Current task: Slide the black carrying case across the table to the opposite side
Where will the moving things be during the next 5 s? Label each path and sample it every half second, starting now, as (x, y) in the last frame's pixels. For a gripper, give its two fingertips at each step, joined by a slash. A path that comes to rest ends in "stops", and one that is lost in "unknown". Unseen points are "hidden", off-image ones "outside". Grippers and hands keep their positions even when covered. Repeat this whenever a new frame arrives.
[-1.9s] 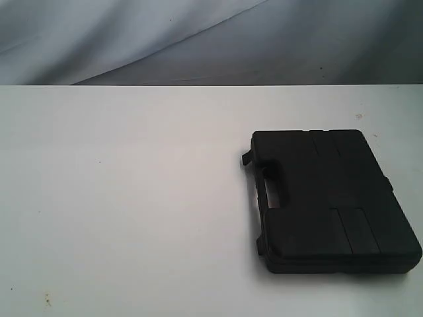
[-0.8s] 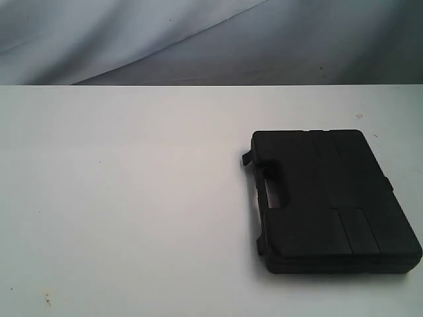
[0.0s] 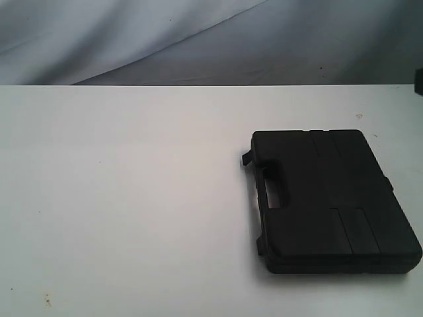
black carrying case: (329, 200) (329, 200) (329, 200) (329, 200) (329, 200) (329, 200) (329, 200) (329, 200) (326, 200) (316, 201) (299, 200)
robot's right gripper: (422, 78)/(422, 78) (368, 130)/(368, 130) (338, 179)/(338, 179) (307, 157)/(307, 157) (267, 152)/(267, 152) (263, 175)/(263, 175) (254, 170)/(266, 170) (249, 191)/(270, 191) (254, 197)/(264, 198) (241, 196)/(251, 197) (232, 194)/(242, 195)

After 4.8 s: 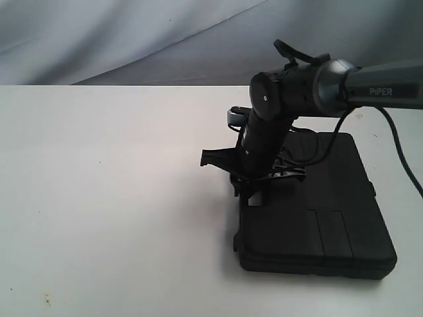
black carrying case: (310, 202) (283, 198) (256, 193) (245, 192) stops
robot's right gripper: (235, 194)/(245, 196) (219, 196)/(229, 197) (179, 188)/(189, 189) (176, 187)/(185, 188) (175, 187)/(186, 189) (168, 191)/(187, 193) (170, 172)/(190, 175) (178, 140)/(184, 139) (205, 169)/(205, 169) (249, 150)/(249, 150) (349, 126)/(349, 126)

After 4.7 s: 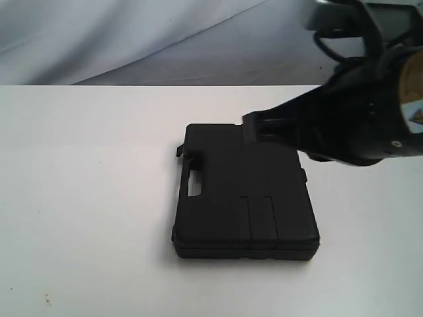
robot's right gripper: (284, 136)/(284, 136) (400, 148)/(400, 148) outside outside stops

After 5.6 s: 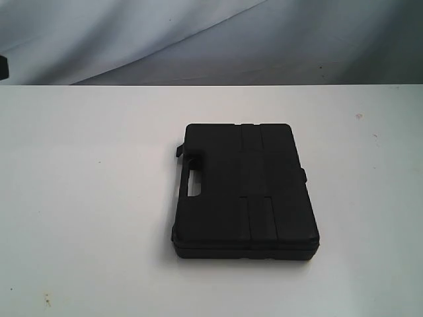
black carrying case: (245, 192) (245, 192) (245, 192) (245, 192) (245, 192) (245, 192) (241, 192) (239, 193) (230, 195) (198, 198) (143, 199)
robot's left gripper: (4, 68)/(4, 68) (110, 87)/(110, 87) (171, 132)/(171, 132) (196, 171)/(196, 171) (173, 167)/(198, 168) (171, 176)/(196, 179) (177, 186)/(196, 188) (183, 185)/(192, 186) (180, 188)/(189, 189) (146, 191)/(155, 191) (95, 195)/(103, 194)

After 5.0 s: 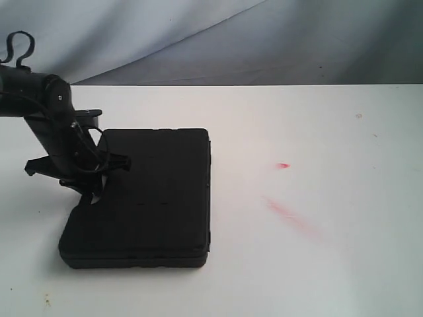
black carrying case: (143, 199) (116, 199) stops
robot's left gripper: (95, 195)/(103, 194) (70, 196)/(79, 196) (70, 196)/(79, 195) (68, 196)/(80, 195) (61, 193)/(87, 192) (52, 166)/(80, 165) (44, 141)/(44, 141) outside outside outside outside

